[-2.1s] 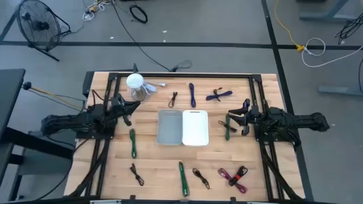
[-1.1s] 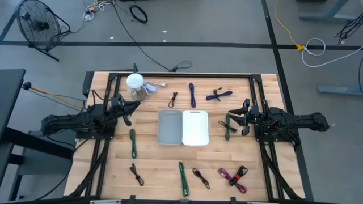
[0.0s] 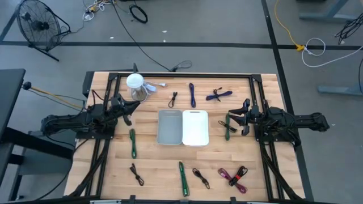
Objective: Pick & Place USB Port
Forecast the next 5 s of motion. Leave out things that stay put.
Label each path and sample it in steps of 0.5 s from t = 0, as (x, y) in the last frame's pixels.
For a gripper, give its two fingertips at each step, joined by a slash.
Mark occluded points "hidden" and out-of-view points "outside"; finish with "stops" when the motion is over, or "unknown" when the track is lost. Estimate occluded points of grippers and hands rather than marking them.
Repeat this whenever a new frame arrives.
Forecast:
black cable with white tie: (217, 94) (217, 94) (217, 94) (217, 94) (217, 94) (217, 94) hidden hidden hidden (204, 84) (197, 88)
robot's left gripper: (140, 102)/(140, 103) (139, 100)/(139, 101) (136, 96)/(136, 96) (147, 82)/(147, 83) (162, 87)/(163, 88) (168, 88)/(168, 89) (169, 89)/(169, 90) (169, 89)/(169, 90) (169, 89)/(169, 90) (169, 90)/(170, 90) (175, 88)/(175, 89)
robot's right gripper: (228, 115)/(229, 111) (234, 108)/(234, 104) (251, 82)/(254, 79) (225, 71)/(228, 68) (219, 85)/(222, 82) (219, 97)/(223, 93) (216, 97)/(223, 91) (213, 100)/(220, 95) (216, 98)/(216, 98) (210, 87)/(210, 87) (201, 93)/(201, 93)

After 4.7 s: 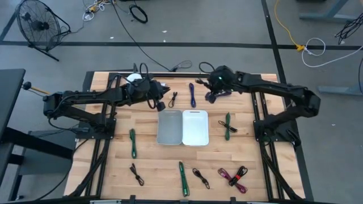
black cable with white tie: (204, 84) (192, 90) (179, 96) (175, 98) (173, 101) (172, 102) (170, 106) (167, 111) (163, 124) (168, 128) (173, 128)
robot's left gripper: (170, 88)/(170, 89) (176, 89)/(177, 90) (179, 100)/(179, 102) (180, 96)/(179, 105) (180, 96)/(179, 106) (180, 103)/(179, 104) (180, 101)/(179, 102) (172, 107)/(172, 108) (166, 128)/(166, 129) (171, 132)/(171, 133) (170, 127)/(172, 131)
robot's right gripper: (207, 88)/(207, 88) (195, 99)/(195, 99) (184, 104)/(184, 104) (182, 105)/(182, 105) (180, 108)/(180, 107) (179, 106)/(180, 105) (182, 107)/(183, 100) (197, 97)/(202, 89) (199, 96)/(204, 88) (198, 97)/(203, 89) (197, 98)/(202, 91)

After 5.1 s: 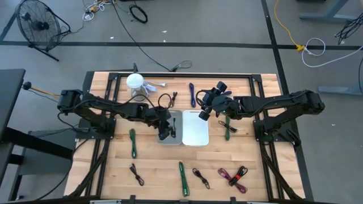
green bundled cable: (133, 143) (133, 143) (133, 143) (133, 143) (133, 143) (137, 139) (143, 131) (149, 124) (168, 113) (187, 108) (192, 107)
robot's left gripper: (170, 124)/(172, 129) (163, 113)/(165, 119) (142, 126)/(146, 130) (130, 139)/(136, 140) (128, 145)/(134, 145) (131, 149)/(137, 149) (133, 148)/(134, 148) (136, 138)/(137, 138) (164, 117)/(165, 117) (182, 113)/(183, 114) (184, 113)/(185, 114)
robot's right gripper: (197, 98)/(202, 91) (198, 100)/(202, 92) (199, 99)/(203, 92) (203, 101)/(207, 93) (202, 103)/(206, 96) (201, 111)/(205, 103) (201, 123)/(202, 114) (201, 121)/(203, 112) (192, 117)/(194, 109) (186, 115)/(189, 106) (186, 109)/(187, 107)

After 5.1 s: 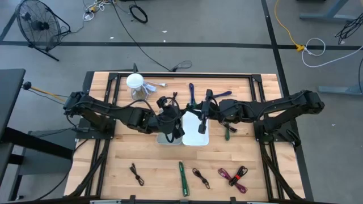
green bundled cable: (193, 107) (197, 113) (199, 124) (201, 128) (199, 128) (196, 128) stops
robot's left gripper: (184, 112)/(185, 113) (179, 109)/(180, 112) (172, 104)/(174, 106) (171, 102)/(173, 104) stops
robot's right gripper: (187, 108)/(187, 107) (195, 112)/(195, 112) (198, 127)/(198, 127) (199, 130)/(199, 129) (199, 130)/(200, 127) (200, 118)/(203, 113) (211, 105)/(214, 100) (221, 87)/(226, 84) (220, 92)/(223, 87) (218, 97)/(221, 93) (219, 100)/(221, 95)

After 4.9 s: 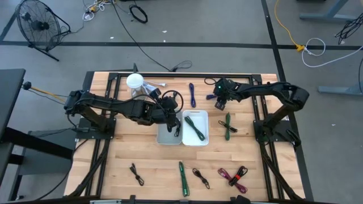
navy bundled cable: (219, 95) (218, 93) (215, 89) (212, 104) (205, 119) (202, 122) (200, 124) (200, 125) (196, 129) (193, 130) (190, 130)
robot's right gripper: (219, 98)/(221, 94) (220, 98)/(220, 97) (216, 92)/(216, 91) (213, 108)/(213, 108) (206, 123)/(206, 123) (200, 127)/(200, 127) (199, 127)/(199, 127) (199, 127)/(199, 127) (198, 128)/(200, 127) (204, 130)/(205, 127) (219, 131)/(221, 128)

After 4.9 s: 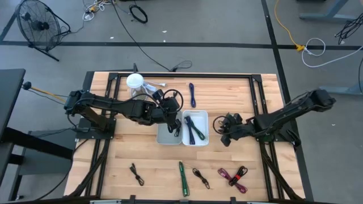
black bundled cable: (227, 126) (227, 126) (225, 124) (222, 119) (219, 114) (213, 105) (212, 107) (208, 108) (207, 108) (204, 109) (202, 110)
robot's left gripper: (177, 103)/(178, 105) (177, 103)/(178, 105) (177, 103)/(178, 105) (177, 103)/(178, 105) (177, 103)/(179, 105) (188, 104)/(189, 106) (201, 103)/(202, 106) (203, 105)/(204, 109) (203, 104)/(204, 113) (207, 107)/(208, 112) (205, 109)/(205, 109)
robot's right gripper: (219, 130)/(220, 127) (223, 128)/(226, 124) (224, 128)/(227, 124) (223, 126)/(224, 126) (218, 119)/(219, 118) (210, 106)/(210, 105) (208, 107)/(208, 106) (203, 108)/(203, 107) (202, 108)/(202, 107) (198, 108)/(198, 107) (199, 109)/(200, 102)

